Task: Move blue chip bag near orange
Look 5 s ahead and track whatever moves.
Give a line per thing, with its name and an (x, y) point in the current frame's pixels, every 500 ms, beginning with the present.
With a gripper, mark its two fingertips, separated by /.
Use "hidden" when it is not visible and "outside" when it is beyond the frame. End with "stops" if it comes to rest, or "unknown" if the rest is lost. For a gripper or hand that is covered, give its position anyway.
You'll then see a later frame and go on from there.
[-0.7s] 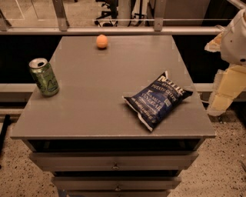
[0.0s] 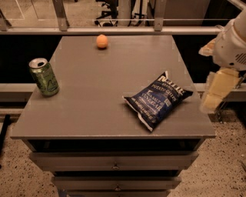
blue chip bag: (157, 100) (157, 100) (157, 100) (155, 99) (151, 94) (155, 90) (164, 82) (168, 71) (170, 49) (162, 36) (154, 31)
robot gripper: (206, 110)/(200, 52) (190, 108)/(189, 60) (179, 108)/(183, 66) (171, 107)/(177, 74) (165, 102)/(169, 84) (174, 87)/(175, 81) (181, 76)/(182, 71) (185, 64)/(186, 60) (186, 43)/(186, 38) (176, 31)/(176, 27) (165, 26)/(165, 22)

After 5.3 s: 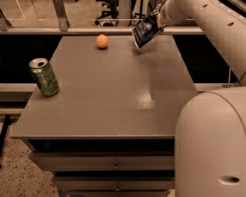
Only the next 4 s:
blue chip bag: (148, 28) (139, 33) (134, 35) (129, 37) (125, 40) (127, 40) (128, 41) stops
robot gripper: (158, 24)/(158, 20) (149, 27)/(148, 23) (143, 31)/(142, 27) (139, 34)/(139, 30) (135, 38)/(135, 33) (137, 40)/(136, 31) (140, 40)/(141, 30) (144, 40)/(147, 29) (148, 40)/(154, 28)

